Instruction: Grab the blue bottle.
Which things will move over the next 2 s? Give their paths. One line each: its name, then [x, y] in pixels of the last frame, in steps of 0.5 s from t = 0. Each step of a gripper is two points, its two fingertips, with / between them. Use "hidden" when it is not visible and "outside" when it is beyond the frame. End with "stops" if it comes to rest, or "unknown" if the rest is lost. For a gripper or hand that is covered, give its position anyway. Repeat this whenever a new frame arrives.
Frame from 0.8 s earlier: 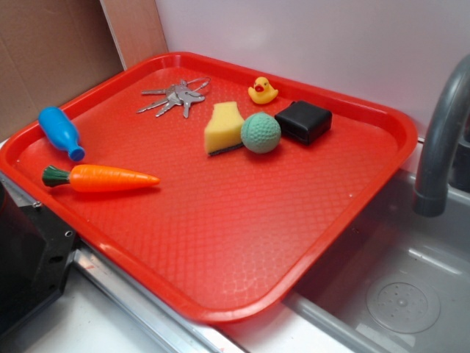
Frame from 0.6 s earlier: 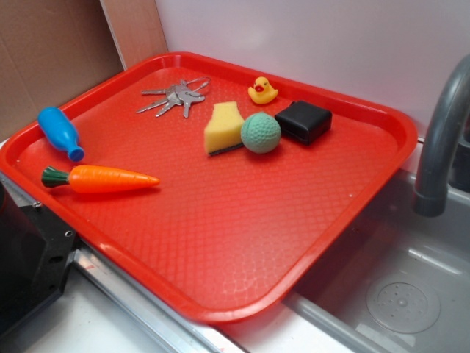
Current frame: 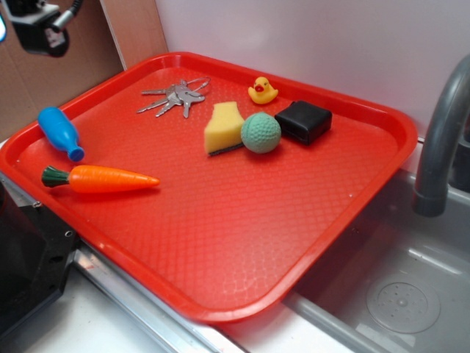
blue plastic bottle: [61, 132] [61, 126] [60, 92] [59, 58] [59, 24]
robot's right gripper: outside/[50, 53] [19, 101]/[75, 85] [53, 146]/[104, 132] [57, 126]/[97, 121] [66, 33]/[106, 34]

